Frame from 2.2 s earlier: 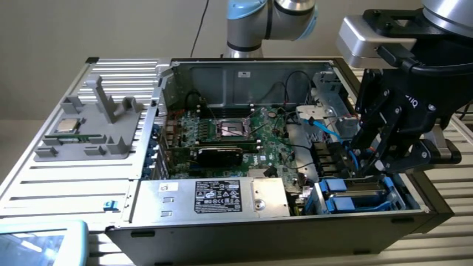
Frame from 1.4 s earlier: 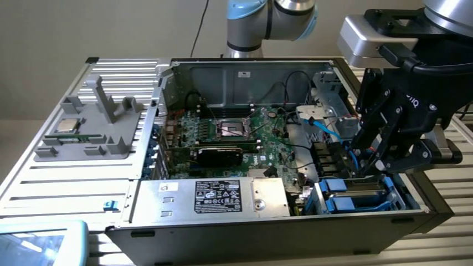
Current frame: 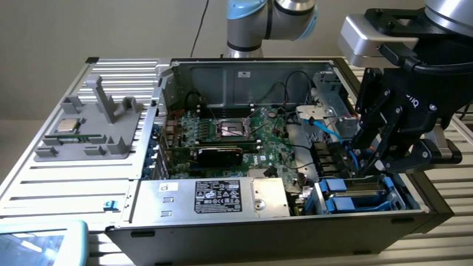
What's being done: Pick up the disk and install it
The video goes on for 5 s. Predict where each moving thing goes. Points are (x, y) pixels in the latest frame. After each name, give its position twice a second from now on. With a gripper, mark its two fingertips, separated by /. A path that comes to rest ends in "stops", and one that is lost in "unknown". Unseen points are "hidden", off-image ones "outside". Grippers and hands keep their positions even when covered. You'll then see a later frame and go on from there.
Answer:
gripper: (358, 148)/(369, 171) (358, 148)/(369, 171) (358, 147)/(369, 171) (357, 142)/(373, 175) (364, 138)/(381, 173) (378, 137)/(397, 171) (385, 135)/(405, 168) (383, 135)/(402, 167) (379, 135)/(396, 165) (374, 134)/(389, 163) (371, 136)/(385, 165)

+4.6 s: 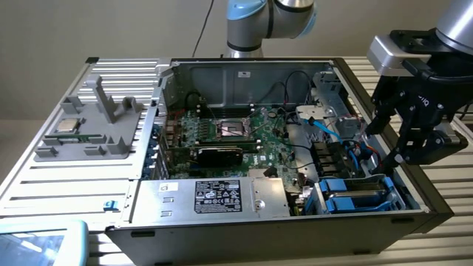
gripper: (373, 134)/(388, 163) (371, 136)/(384, 166) (364, 138)/(376, 167) (360, 137)/(371, 165) (365, 136)/(377, 164) (363, 136)/(374, 164) (363, 136)/(373, 164) (362, 136)/(371, 163) (360, 136)/(368, 164) stops

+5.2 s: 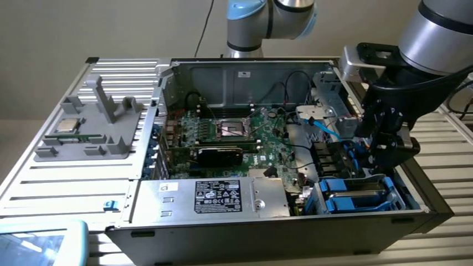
gripper: (360, 136)/(366, 164) (360, 137)/(364, 164) (359, 137)/(363, 164) (359, 137)/(362, 164) (357, 137)/(359, 164) (357, 138)/(358, 164) (357, 138)/(358, 165) (357, 139)/(359, 165) (357, 139)/(359, 165) (357, 146)/(357, 160) (357, 147)/(357, 160)

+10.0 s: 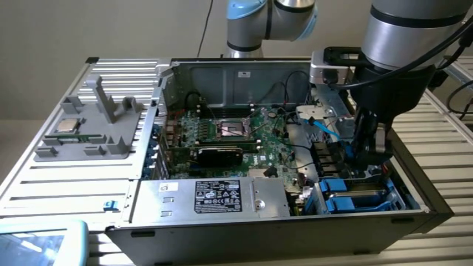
gripper: (357, 153)/(358, 166) (357, 153)/(357, 166) (357, 153)/(357, 166) (357, 153)/(357, 166) (357, 153)/(357, 166) (357, 153)/(357, 166) (357, 153)/(357, 166) (357, 153)/(357, 166) (356, 150)/(358, 168) (357, 147)/(359, 170) (361, 143)/(363, 166)

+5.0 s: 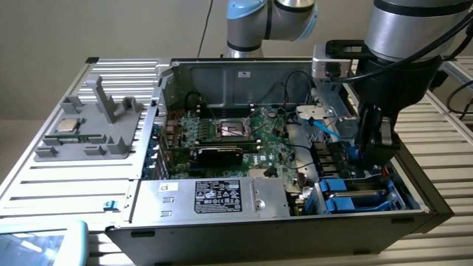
gripper: (361, 143)/(363, 166) (367, 134)/(370, 157) (372, 128)/(375, 151) (374, 127)/(377, 151) (374, 127)/(377, 151) (374, 127)/(377, 151) (374, 127)/(377, 151) (377, 132)/(380, 156) (376, 137)/(380, 162) (374, 139)/(378, 165) (375, 141)/(378, 168)

